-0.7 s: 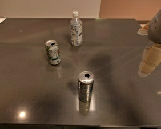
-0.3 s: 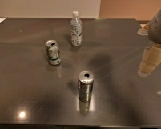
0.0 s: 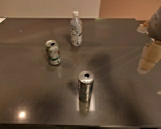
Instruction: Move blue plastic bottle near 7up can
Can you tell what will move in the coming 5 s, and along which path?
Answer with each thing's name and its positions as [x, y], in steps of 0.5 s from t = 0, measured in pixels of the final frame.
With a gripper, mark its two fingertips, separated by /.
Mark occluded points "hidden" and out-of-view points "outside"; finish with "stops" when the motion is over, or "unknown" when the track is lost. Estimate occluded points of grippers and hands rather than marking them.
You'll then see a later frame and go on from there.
robot gripper: [141, 72]/[139, 30] [133, 57]/[130, 21] [120, 45]/[118, 13] [106, 36]/[106, 7] [95, 35]/[98, 7] [87, 31]/[92, 9] [78, 27]/[87, 10] [75, 29]/[83, 13] [72, 31]/[80, 16] [72, 31]/[78, 19] [73, 29]/[76, 24]

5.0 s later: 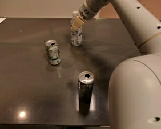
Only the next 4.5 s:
clear plastic bottle with blue label: [76, 30] [76, 31] [76, 31] [74, 36] [73, 41] [72, 44] [70, 46] [69, 46] [69, 46] [70, 46]
robot gripper: [73, 29]/[76, 24] [73, 30]/[76, 25] [74, 30]/[76, 25] [73, 35]/[75, 29] [73, 40]/[74, 32] [72, 44]/[73, 35] [71, 45]/[72, 37] [69, 46]/[71, 38] [71, 50]/[70, 32] [73, 53]/[70, 27]

